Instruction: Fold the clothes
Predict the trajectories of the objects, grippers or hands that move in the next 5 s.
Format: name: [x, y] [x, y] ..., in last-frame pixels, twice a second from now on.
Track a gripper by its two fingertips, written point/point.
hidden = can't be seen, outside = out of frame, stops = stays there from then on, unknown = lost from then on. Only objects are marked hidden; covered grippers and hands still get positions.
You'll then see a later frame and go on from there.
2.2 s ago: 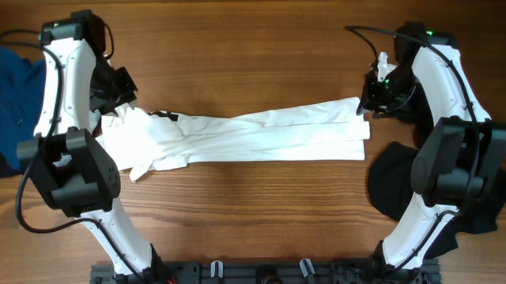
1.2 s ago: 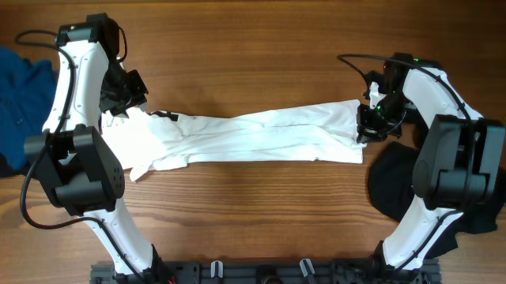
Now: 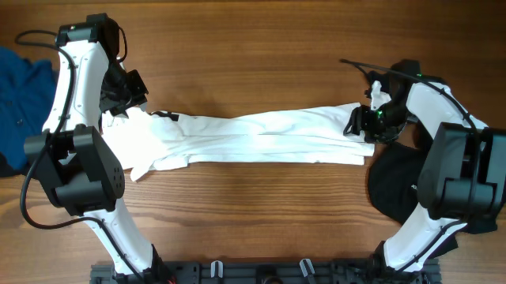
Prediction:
white T-shirt with black print: [231, 140] [238, 139] [251, 137] [240, 138] stops
robot's left gripper: [130, 116]/[142, 111] [130, 116]/[142, 111] [129, 117]/[143, 111] [129, 117]/[143, 111] [129, 117]/[143, 111] [129, 117]/[143, 111] [129, 118]/[143, 111] [129, 117]/[143, 111] [129, 117]/[143, 111] [125, 125]/[152, 114] [147, 140]/[169, 134]
robot's right gripper: [345, 134]/[364, 139] [348, 137]/[348, 138] [386, 112]/[386, 113] [314, 120]/[315, 120] [282, 123]/[286, 123] [283, 126]/[291, 126] [250, 139]/[269, 134] [261, 147]/[274, 144] [276, 159]/[276, 159] [265, 146]/[287, 142] [273, 132]/[297, 130]

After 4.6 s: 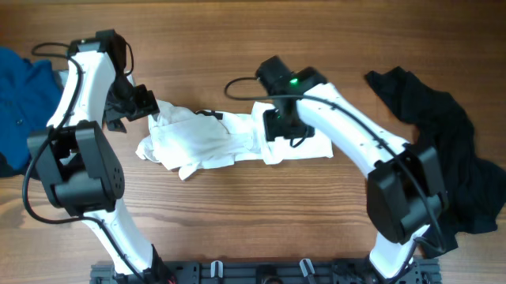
white T-shirt with black print: [237, 136] [237, 136] [238, 136] [239, 136] [240, 136] [240, 136] [239, 136] [239, 136] [238, 136] [240, 136] [219, 135]
robot's left gripper: [128, 129]/[156, 120] [153, 139]/[171, 133] [145, 133]/[178, 121] [189, 176]/[211, 176] [184, 170]/[197, 171] [189, 160]/[189, 160] [182, 134]/[183, 134] [152, 150]/[175, 150] [136, 137]/[172, 124] [155, 141]/[185, 135] [158, 141]/[160, 140]
robot's right gripper: [274, 135]/[298, 133] [265, 135]/[289, 131] [248, 140]/[273, 132] [284, 124]/[311, 124] [285, 125]/[312, 125] [285, 126]/[312, 126] [286, 126]/[313, 126] [286, 127]/[313, 127] [285, 126]/[312, 126] [285, 126]/[313, 126] [289, 125]/[316, 126]

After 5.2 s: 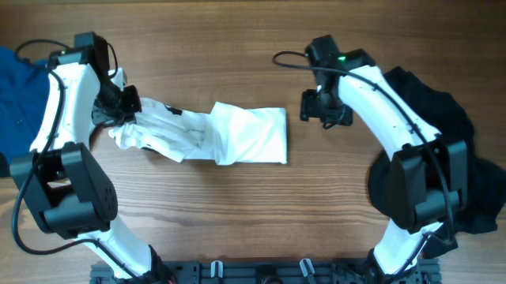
white T-shirt with black print: [204, 134] [229, 136] [240, 138] [243, 137] [247, 136] [251, 134] [252, 134] [259, 135] [278, 137] stops
robot's left gripper: [132, 124]/[135, 123] [214, 127]/[218, 127] [239, 125]/[261, 127] [154, 77]/[186, 65] [153, 92]/[180, 75] [154, 94]/[180, 77] [158, 95]/[186, 80] [158, 98]/[186, 83] [180, 89]/[209, 80] [232, 107]/[262, 109] [241, 119]/[246, 120]
robot's right gripper: [308, 118]/[335, 121] [323, 119]/[350, 123] [324, 119]/[354, 123] [264, 133]/[289, 126] [266, 135]/[286, 130] [291, 127]/[314, 128] [248, 124]/[269, 118] [293, 127]/[297, 127] [306, 145]/[318, 146] [293, 153]/[313, 155] [319, 162]/[333, 164]

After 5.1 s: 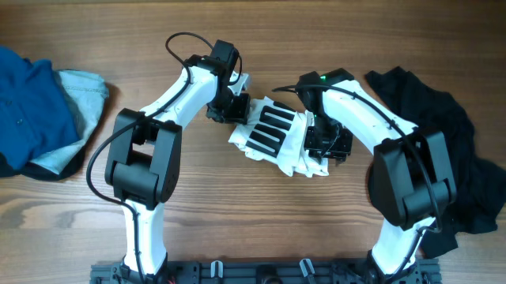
white T-shirt with black print: [282, 137] [287, 137] [288, 137] [282, 139] [275, 140] [267, 136] [223, 121] [119, 105] [28, 92] stops
robot's left gripper: [241, 121]/[245, 122] [236, 131]/[239, 131] [245, 91]/[268, 93] [215, 149]/[238, 151] [208, 87]/[240, 84] [265, 119]/[284, 124] [205, 72]/[206, 72] [63, 58]/[64, 58] outside outside outside/[13, 63]
robot's right gripper: [322, 163]/[336, 164] [319, 148]/[335, 149] [311, 141]/[331, 146] [311, 148]/[327, 153] [324, 154]/[343, 160] [325, 157]/[345, 164] [327, 159]/[347, 165] stops

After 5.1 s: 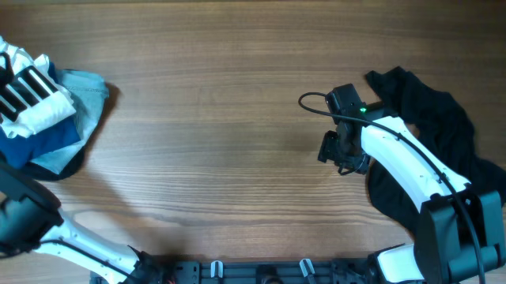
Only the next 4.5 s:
robot's left gripper: outside/[5, 53] [152, 66]/[186, 58] [135, 124]/[176, 113] [124, 144]/[170, 139] [124, 144]/[170, 139] [124, 144]/[170, 139] [124, 144]/[170, 139] [123, 144]/[170, 139] [123, 162]/[164, 155] [127, 152]/[166, 148]
robot's right gripper: [326, 159]/[350, 167] [297, 117]/[330, 125] [334, 120]/[374, 129] [346, 137]/[388, 146] [352, 139]/[395, 144] [349, 149]/[393, 139] [354, 148]/[398, 141] stops

